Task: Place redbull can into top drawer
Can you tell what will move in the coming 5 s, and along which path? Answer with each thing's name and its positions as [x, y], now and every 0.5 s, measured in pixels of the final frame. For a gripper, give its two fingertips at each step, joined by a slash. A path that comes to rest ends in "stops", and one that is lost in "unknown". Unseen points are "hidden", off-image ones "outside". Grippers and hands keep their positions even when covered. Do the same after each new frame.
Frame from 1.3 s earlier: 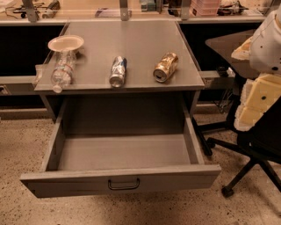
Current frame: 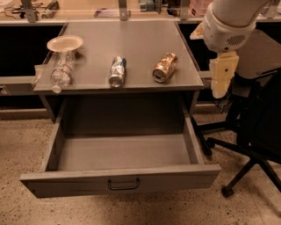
blue and silver Red Bull can: [118, 72] [118, 72] [118, 72] [118, 72] [118, 72] [118, 72] [118, 71] [117, 71] [114, 69] [112, 66] [111, 63]
robot gripper with yellow fingers: [191, 37]/[218, 96] [178, 36]/[210, 92] [156, 35]/[196, 79] [130, 37]/[177, 67] [111, 51]/[161, 72] [101, 65]/[152, 75] [100, 72]/[141, 77] [104, 76]/[129, 80] [103, 77]/[122, 80] [101, 74]/[120, 78] [99, 71]/[118, 75]

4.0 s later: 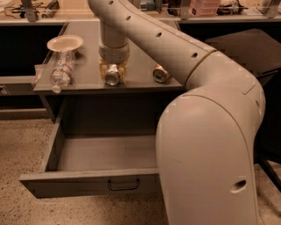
blue and silver Red Bull can: [114, 69] [112, 66] [111, 63] [110, 62] [110, 65] [110, 67] [103, 74] [98, 86] [101, 95] [108, 105] [122, 125]
robot gripper with yellow fingers: [103, 77]/[122, 80] [101, 74]/[120, 78] [99, 71]/[118, 75] [97, 70]/[116, 75] [95, 72]/[114, 78] [94, 74]/[113, 81] [87, 78]/[103, 89] [81, 88]/[95, 101] [84, 95]/[97, 110] [93, 103]/[103, 118] [108, 120]/[113, 133]

